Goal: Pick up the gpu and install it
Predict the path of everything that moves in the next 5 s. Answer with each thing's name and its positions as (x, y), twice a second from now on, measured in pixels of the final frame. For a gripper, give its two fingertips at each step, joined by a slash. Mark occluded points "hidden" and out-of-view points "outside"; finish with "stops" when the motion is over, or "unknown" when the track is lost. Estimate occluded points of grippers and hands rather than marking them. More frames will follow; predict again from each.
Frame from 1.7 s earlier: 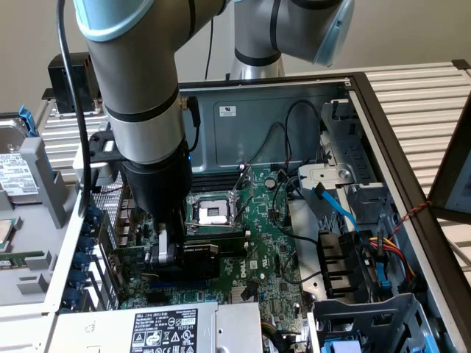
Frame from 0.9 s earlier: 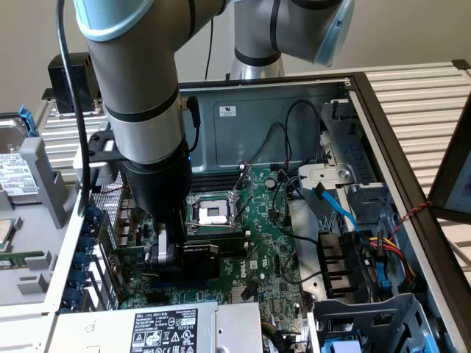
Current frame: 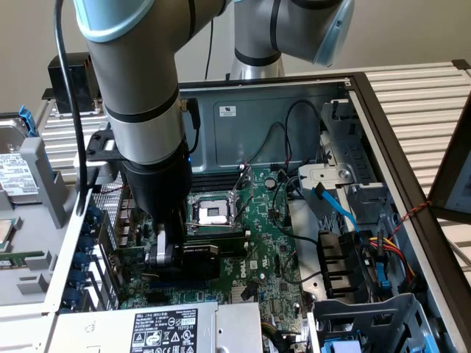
black robot gripper: (173, 272)/(174, 262) (173, 273)/(174, 262) (173, 273)/(174, 263) (173, 273)/(174, 263) (173, 273)/(174, 263) (173, 274)/(174, 263) (173, 274)/(174, 264) (172, 278)/(175, 259) (171, 280)/(175, 252) (170, 274)/(175, 242) (169, 267)/(174, 235)

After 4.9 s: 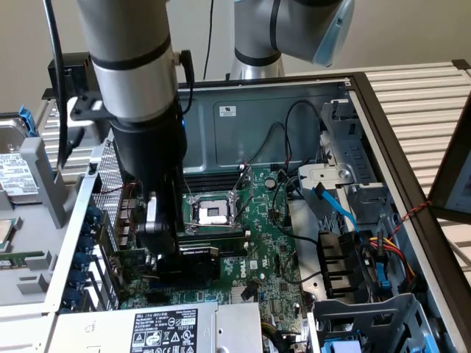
black robot gripper: (169, 269)/(174, 235) (169, 259)/(173, 235) (169, 250)/(171, 236) (169, 240)/(170, 236) (169, 240)/(170, 236) (169, 240)/(170, 236) (167, 240)/(168, 236) (162, 240)/(162, 236) (159, 241)/(160, 237) (157, 245)/(158, 241) (157, 247)/(158, 243)

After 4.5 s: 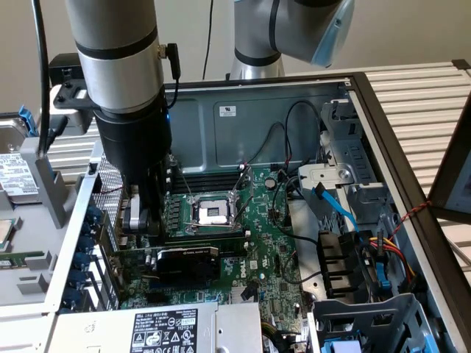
black robot gripper: (157, 245)/(158, 241) (157, 247)/(158, 243) (157, 249)/(157, 246) (156, 251)/(157, 247) (155, 251)/(156, 248) (154, 252)/(155, 248) (152, 252)/(153, 248) (152, 252)/(152, 248) (153, 245)/(154, 242) (159, 240)/(160, 237) (171, 240)/(172, 236)

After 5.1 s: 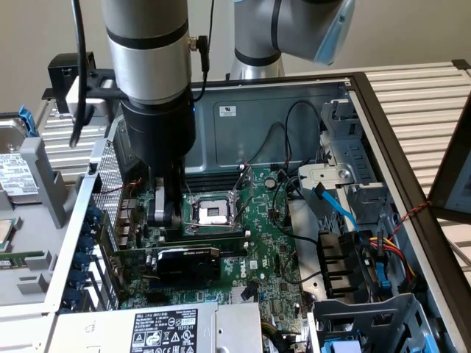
black robot gripper: (174, 240)/(174, 236) (176, 242)/(177, 238) (179, 244)/(180, 240) (182, 246)/(182, 242) (184, 249)/(185, 245) (186, 253)/(187, 249) (186, 254)/(187, 250) (183, 249)/(184, 246) (179, 243)/(180, 239) (174, 233)/(174, 229) (166, 218)/(166, 214)

